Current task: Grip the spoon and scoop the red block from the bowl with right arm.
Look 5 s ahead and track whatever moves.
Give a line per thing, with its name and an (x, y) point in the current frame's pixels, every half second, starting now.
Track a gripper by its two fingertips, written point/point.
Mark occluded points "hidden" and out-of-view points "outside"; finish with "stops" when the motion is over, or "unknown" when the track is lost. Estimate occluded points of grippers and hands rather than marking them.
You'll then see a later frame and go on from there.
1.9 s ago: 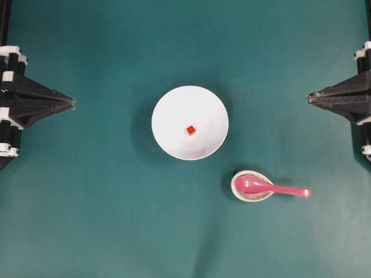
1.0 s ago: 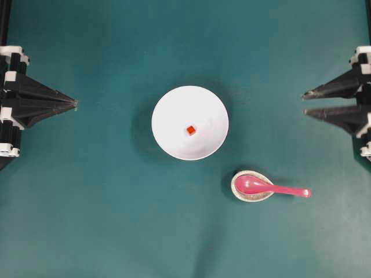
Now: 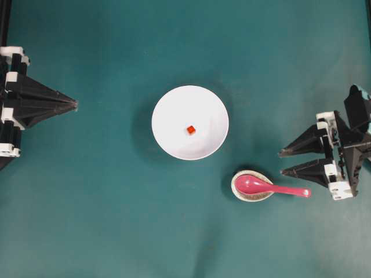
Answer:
robot's right gripper: (288, 180)/(284, 149) (287, 188)/(287, 158) (291, 204)/(292, 173) (289, 204)/(291, 172) (290, 203)/(292, 171) (291, 201)/(293, 177) (292, 201)/(293, 178) (291, 206)/(291, 183) (295, 205)/(294, 181) (290, 198)/(293, 170) (292, 207)/(291, 173)

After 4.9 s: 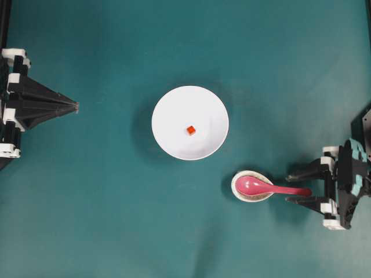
pink spoon: (266, 188) (266, 188) (266, 188) (266, 188) (265, 188) (265, 188) (260, 176) (250, 135) (239, 87) (218, 64) (195, 56)
robot's right gripper: (291, 205)/(292, 172) (300, 209)/(297, 174) (302, 208)/(299, 175) (301, 204)/(299, 174) (301, 202)/(299, 174) (301, 199)/(300, 177) (299, 192)/(297, 169) (296, 159)/(296, 135) (286, 110)/(289, 83) (269, 63)/(274, 35) (238, 67)/(241, 46)

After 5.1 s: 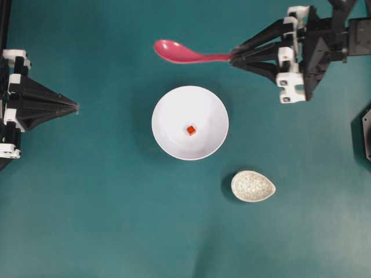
pink spoon: (190, 54) (197, 83) (203, 112) (211, 128) (217, 133) (216, 130) (209, 126) (201, 125) (194, 124) (188, 123) (184, 120)
small red block: (191, 130) (191, 130) (191, 130) (191, 130) (191, 130) (191, 130) (187, 129) (182, 125) (176, 121) (171, 117) (166, 115)
robot's right gripper: (232, 68)/(236, 49) (222, 101)/(226, 87) (224, 109)/(231, 100) (242, 126)/(250, 111) (232, 132)/(239, 114) (229, 131)/(236, 111) (221, 128)/(227, 109) (213, 131)/(219, 112) (207, 130)/(213, 110) (206, 128)/(212, 108) (203, 125)/(209, 105)

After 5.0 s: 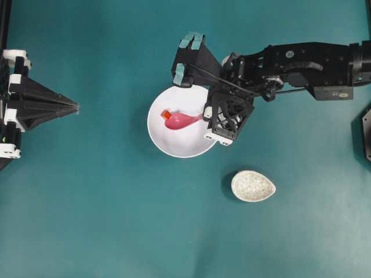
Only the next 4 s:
pink spoon: (184, 120) (188, 120) (190, 122) (192, 124) (192, 124) (190, 119) (191, 111) (196, 107) (197, 108)
small red block: (166, 115) (169, 114) (172, 117) (176, 121) (176, 121) (172, 116) (173, 108) (176, 104) (176, 104)
robot's right gripper: (203, 125)/(208, 105) (209, 126)/(214, 106) (211, 130)/(216, 111) (219, 136)/(224, 117) (217, 135)/(221, 115) (217, 131)/(222, 110) (226, 124)/(230, 101) (232, 121)/(236, 98) (233, 121)/(236, 98)

